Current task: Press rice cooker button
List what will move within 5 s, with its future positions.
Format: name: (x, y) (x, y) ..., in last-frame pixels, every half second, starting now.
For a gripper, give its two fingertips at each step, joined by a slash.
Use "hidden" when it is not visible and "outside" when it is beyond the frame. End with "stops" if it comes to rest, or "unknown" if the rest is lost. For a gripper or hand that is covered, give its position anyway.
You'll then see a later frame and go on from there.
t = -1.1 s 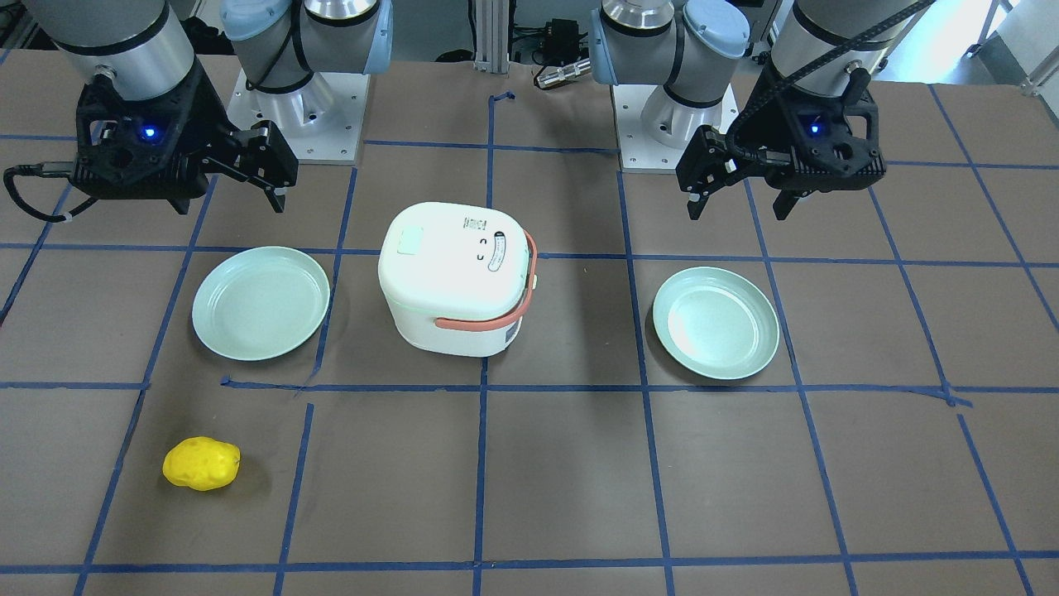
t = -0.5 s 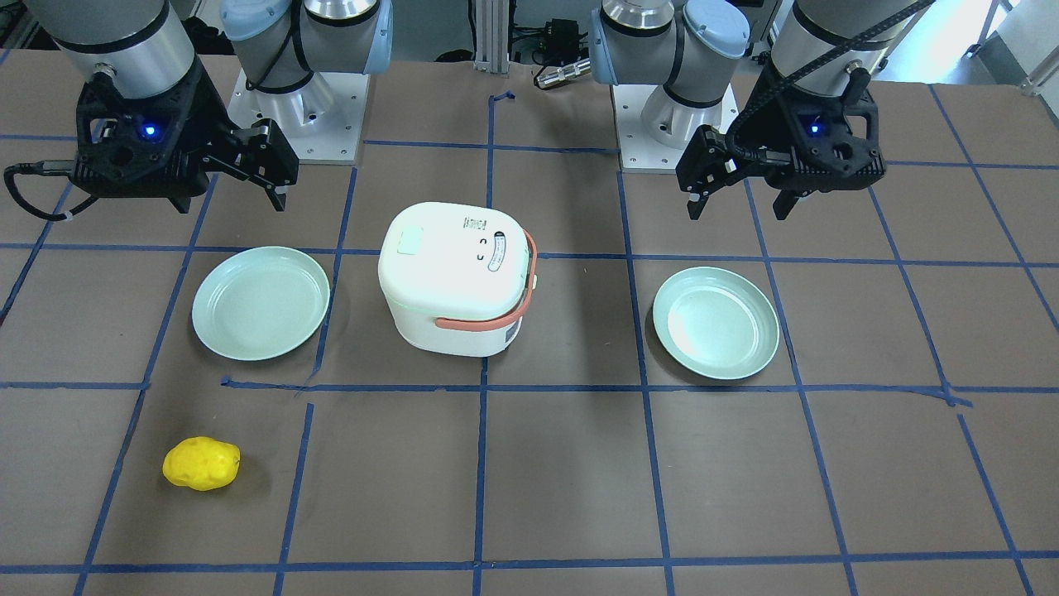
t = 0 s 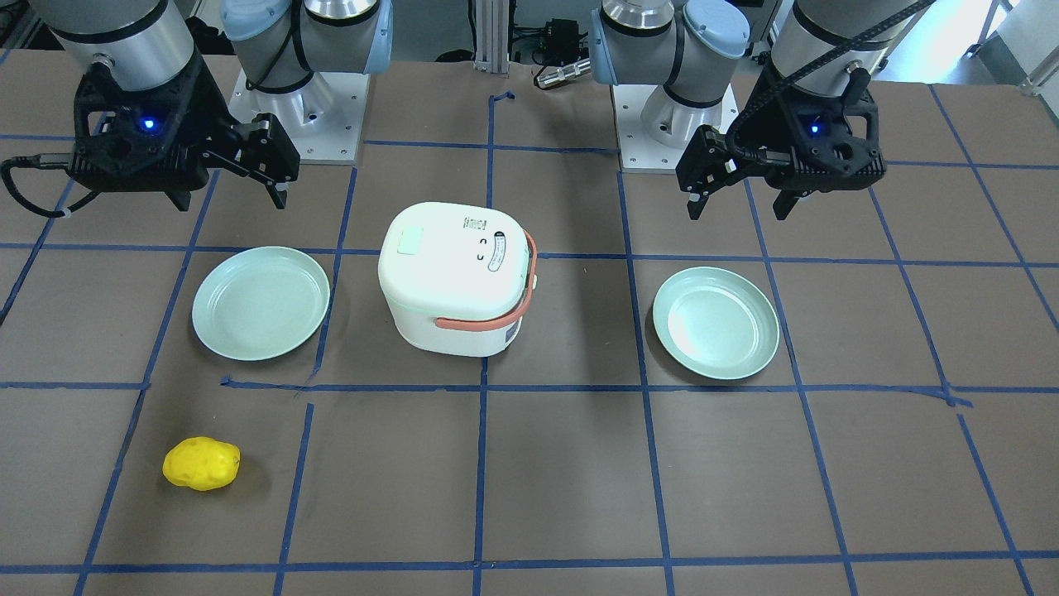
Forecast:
robot's right gripper: (279, 202)/(189, 203) (277, 204)/(188, 205) (278, 206)/(189, 206) (279, 208)/(192, 208) (276, 214)/(245, 213) (325, 222)/(325, 222) (384, 246)/(384, 246) (401, 247)/(401, 247) (408, 243)/(407, 243) stops

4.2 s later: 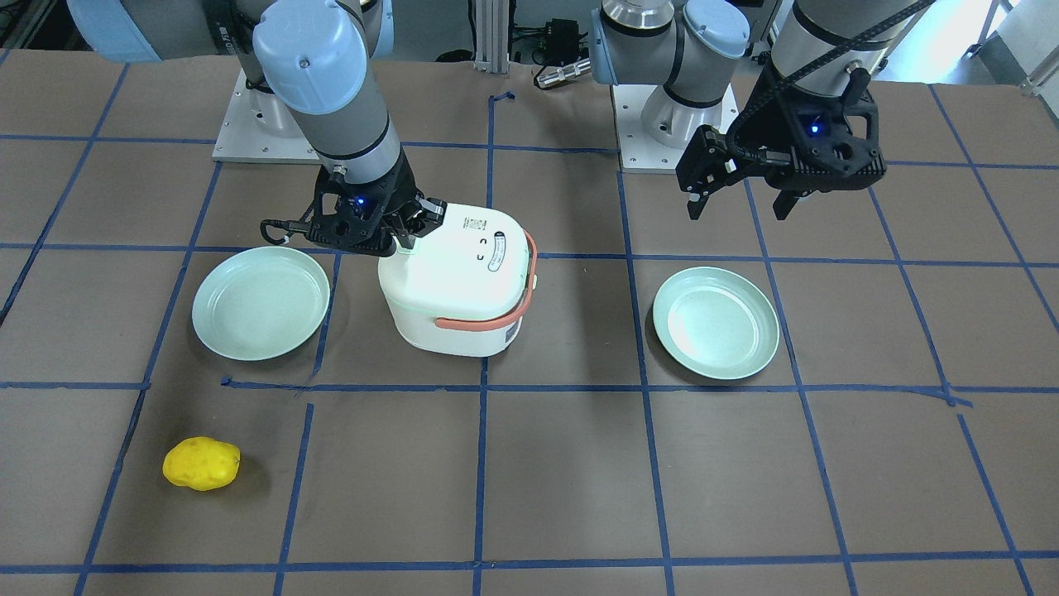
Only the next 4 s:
robot's right gripper: (409, 242)/(408, 242) (408, 241)/(408, 241) (408, 240)/(408, 240) (408, 242)/(408, 242) (408, 249)/(380, 244) (381, 233)/(304, 217) (317, 232)/(233, 218) (279, 228)/(195, 211) (277, 225)/(191, 209)

